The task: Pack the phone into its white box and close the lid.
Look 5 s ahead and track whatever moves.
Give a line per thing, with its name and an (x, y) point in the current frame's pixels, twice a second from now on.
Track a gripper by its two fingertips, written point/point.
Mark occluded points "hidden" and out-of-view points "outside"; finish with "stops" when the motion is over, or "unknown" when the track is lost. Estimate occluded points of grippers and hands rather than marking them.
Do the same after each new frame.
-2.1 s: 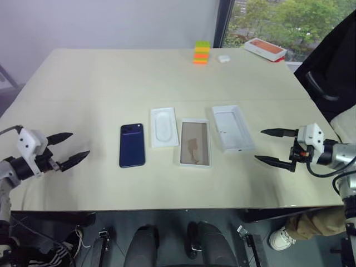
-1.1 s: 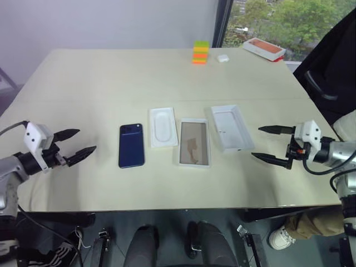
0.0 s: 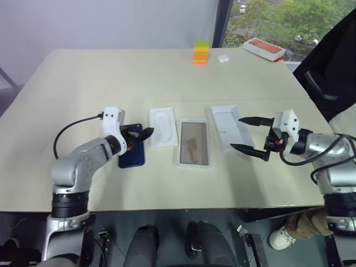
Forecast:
white molded insert tray: (164, 127) (164, 127) (164, 127) (166, 127) (170, 129) (171, 131) (165, 126) (159, 118) (157, 115) stops
left gripper: (142, 129)/(154, 129) (151, 133)/(164, 128) (156, 134)/(168, 128) (158, 136)/(167, 129) (159, 136)/(166, 132) (162, 137)/(165, 139) (156, 133)/(158, 133) (150, 126)/(152, 124) (147, 123)/(149, 121) stops
right gripper: (238, 120)/(230, 144) (236, 120)/(227, 144) (235, 121)/(226, 145) (235, 120)/(226, 145) (235, 120)/(226, 144) (234, 119)/(225, 144) (224, 123)/(216, 149) (208, 140)/(203, 166) (201, 153)/(198, 176) (199, 159)/(198, 174) (197, 165)/(195, 169)

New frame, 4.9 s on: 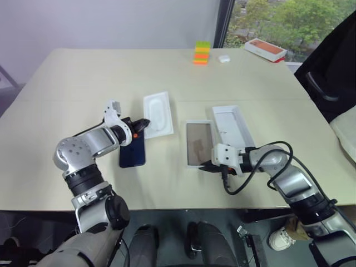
white molded insert tray: (158, 115) (156, 113) (162, 122) (167, 131) (172, 138) (176, 140) (177, 141) (177, 141) (179, 142) stops
white box base with brown interior: (201, 144) (186, 145) (184, 144) (183, 143) stops
left gripper: (148, 122)/(150, 121) (146, 121)/(148, 119) (152, 129)/(154, 127) (157, 137)/(160, 136) (162, 144)/(164, 141) (164, 144)/(168, 139) (154, 134)/(162, 130) (134, 122)/(143, 125) (123, 120)/(131, 129) stops
right gripper: (200, 164)/(198, 169) (186, 166)/(184, 170) (199, 155)/(198, 161) (213, 145)/(211, 152) (220, 139)/(217, 147) (217, 137)/(215, 145) (208, 131)/(205, 139) (192, 130)/(189, 136) (176, 153)/(175, 155) (179, 149)/(178, 151) (180, 145)/(178, 147)

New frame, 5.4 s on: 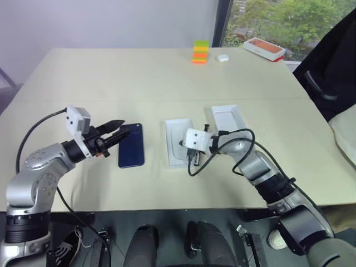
left gripper: (125, 121)/(132, 130) (108, 123)/(116, 126) (99, 127)/(104, 127) (99, 130)/(102, 130) (104, 133)/(107, 132) (108, 136)/(111, 135) (113, 138)/(116, 136) (118, 140)/(121, 137) (123, 145)/(129, 141) (128, 147)/(143, 141) (131, 150)/(138, 147)
right gripper: (181, 142)/(179, 144) (174, 126)/(172, 128) (166, 122)/(163, 129) (161, 122)/(158, 131) (160, 124)/(158, 128) (157, 126)/(156, 128) (152, 135)/(150, 137) (146, 144)/(145, 147) stops

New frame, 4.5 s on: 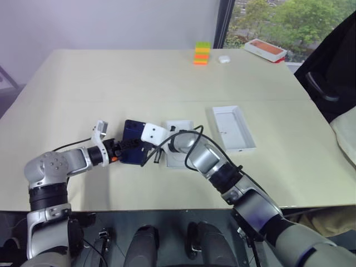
white molded insert tray: (181, 143) (181, 143) (181, 143) (181, 143) (181, 143) (181, 143) (180, 143) (178, 144) (175, 144) stops
white box base with brown interior: (181, 144) (181, 144) (181, 144) (181, 144) (181, 144) (181, 144) (181, 144) (179, 144) (175, 145) (172, 145) (172, 145)
dark blue phone: (134, 142) (133, 144) (135, 142) (128, 142) (152, 132) (169, 135) (177, 139) (177, 141) (175, 142) (173, 143) (172, 144)
left gripper: (128, 147)/(143, 141) (131, 150)/(138, 147) (132, 151)/(137, 149) (127, 150)/(132, 148) (151, 140)/(157, 137) (167, 142)/(173, 140) (174, 147)/(180, 144) (174, 147)/(186, 142) (171, 147)/(189, 139) (167, 149)/(182, 144) (156, 140)/(164, 136)
right gripper: (144, 145)/(142, 147) (144, 145)/(143, 147) (148, 143)/(147, 146) (158, 115)/(149, 130) (203, 124)/(195, 147) (215, 123)/(207, 148) (214, 121)/(205, 146) (211, 122)/(203, 146) (209, 122)/(201, 147) (206, 122)/(198, 146) (203, 120)/(195, 145)

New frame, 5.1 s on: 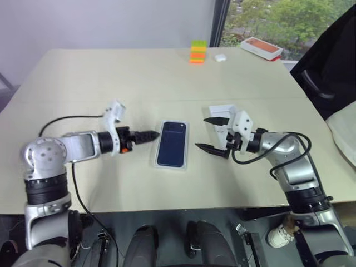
white molded insert tray: (172, 144) (172, 144) (178, 145) (188, 148) (191, 148) stops
white box base with brown interior: (172, 145) (172, 145) (178, 146) (188, 148) (191, 149) stops
dark blue phone: (172, 144) (172, 144) (178, 145) (187, 148) (191, 148) stops
left gripper: (154, 137)/(160, 133) (137, 144)/(141, 142) (155, 144)/(158, 143) (170, 149)/(172, 148) (174, 150)/(175, 149) (175, 150)/(177, 149) (155, 137)/(160, 139) (140, 121)/(152, 133) (137, 115)/(151, 131) (139, 113)/(153, 129) (139, 111)/(154, 126)
right gripper: (203, 120)/(195, 144) (191, 136)/(189, 137) (194, 138)/(193, 140) (201, 141)/(200, 142) (210, 146)/(208, 147) (209, 151)/(208, 152) (215, 131)/(212, 136) (225, 117)/(212, 134) (224, 127)/(209, 140) (221, 133)/(212, 138) (219, 132)/(215, 134)

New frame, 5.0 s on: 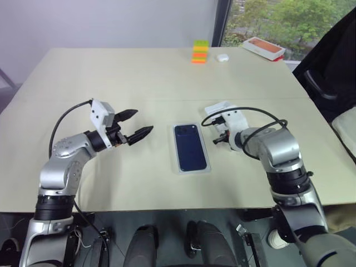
white box lid with phone picture: (228, 125) (216, 92) (183, 93) (168, 126) (163, 137) (167, 142) (174, 145) (186, 149) (184, 152) (184, 152) (187, 150)
left gripper: (139, 111)/(154, 126) (134, 107)/(150, 122) (126, 105)/(142, 118) (126, 110)/(141, 124) (137, 118)/(148, 129) (153, 129)/(158, 133) (166, 134)/(167, 135) (179, 134)/(180, 135) (170, 141)/(172, 142) (153, 154)/(155, 155) (165, 152)/(166, 153)
right gripper: (219, 132)/(215, 134) (209, 100)/(206, 102) (182, 98)/(179, 97) (168, 128)/(166, 127) (163, 138)/(160, 137) (167, 142)/(165, 141) (185, 142)/(179, 138) (215, 130)/(206, 134) (212, 130)/(205, 137) (205, 135)/(203, 137) (204, 141)/(202, 142)

